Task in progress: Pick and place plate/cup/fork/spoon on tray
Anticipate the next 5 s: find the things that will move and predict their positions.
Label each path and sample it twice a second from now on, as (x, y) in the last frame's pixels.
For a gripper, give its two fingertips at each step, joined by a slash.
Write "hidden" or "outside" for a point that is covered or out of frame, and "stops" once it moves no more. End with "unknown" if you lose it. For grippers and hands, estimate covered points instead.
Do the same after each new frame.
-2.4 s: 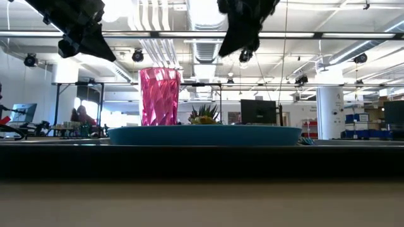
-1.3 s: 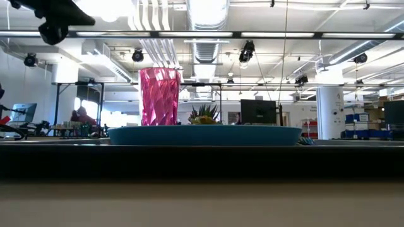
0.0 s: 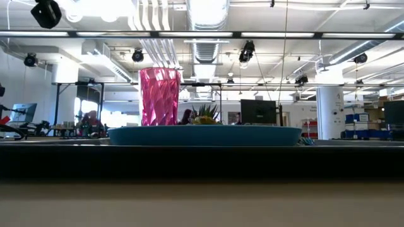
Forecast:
left gripper: outside outside outside outside (85, 29)/(85, 26) (90, 34)/(90, 30) (91, 41)/(91, 37) (92, 47)/(92, 44) (93, 52)/(94, 48) (94, 59)/(95, 56) (95, 63)/(95, 60)
right gripper: outside outside outside outside outside outside outside (319, 10)/(319, 8) (317, 53)/(316, 50) (310, 62)/(309, 59) (313, 43)/(313, 40)

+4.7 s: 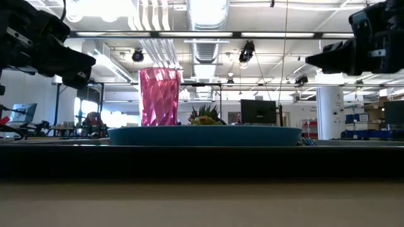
left gripper: (95, 63)/(95, 60) (95, 63)/(95, 60) (95, 63)/(96, 60) (96, 65)/(96, 62) (97, 71)/(97, 68) (97, 72)/(98, 69) (97, 64)/(97, 61) (96, 57)/(97, 53) (92, 52)/(93, 48) stops
right gripper: (306, 62)/(306, 59) (318, 31)/(318, 27) (323, 44)/(323, 40) (326, 51)/(326, 48) stops

